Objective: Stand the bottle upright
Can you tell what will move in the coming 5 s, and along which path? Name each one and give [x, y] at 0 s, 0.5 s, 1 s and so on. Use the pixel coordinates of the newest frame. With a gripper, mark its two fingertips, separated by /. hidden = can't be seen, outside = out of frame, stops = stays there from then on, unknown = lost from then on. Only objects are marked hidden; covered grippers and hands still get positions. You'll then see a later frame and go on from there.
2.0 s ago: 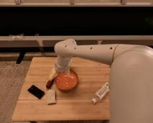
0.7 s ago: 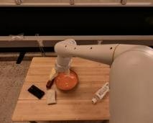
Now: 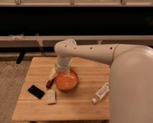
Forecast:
clear plastic bottle with white label: [102, 92] [102, 92] [102, 92] [102, 92] [102, 92] [102, 92] [102, 92] [102, 92] [102, 92] [102, 92] [103, 88]
robot's right gripper: [51, 80]/[67, 75] [52, 83]/[67, 76] [63, 90]/[75, 79] [73, 95]/[84, 83] [82, 99]/[93, 86] [88, 101]/[98, 88] [89, 101]/[102, 90] [84, 105]/[100, 100] [82, 108]/[99, 104] [81, 105]/[96, 101] [79, 94]/[94, 89]

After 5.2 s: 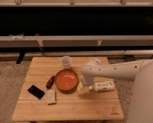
clear plastic bottle with white label: [103, 86] [103, 87] [103, 87] [103, 86] [104, 87] [104, 89] [105, 90] [103, 87] [101, 85] [98, 82] [93, 80]
robot's right gripper: [78, 91]/[93, 86] [80, 91]/[93, 83] [84, 95]/[95, 83] [87, 92]/[96, 80] [86, 92]/[95, 80] [87, 93]/[95, 82] [91, 88]/[94, 84] [91, 84]/[92, 84] [88, 79]/[89, 78] [85, 74]/[85, 73] [81, 72]/[81, 71]

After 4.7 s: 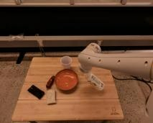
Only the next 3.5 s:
clear plastic bottle with white label: [96, 81] [91, 79] [89, 76] [87, 74] [85, 74] [85, 74] [85, 75] [86, 75]
robot's right gripper: [83, 73]/[84, 72] [80, 71]/[80, 70] [79, 68]/[79, 67] [79, 65]/[79, 64] [80, 64]/[80, 63] [81, 66]/[83, 63] [80, 70]/[86, 61] [81, 73]/[88, 63]

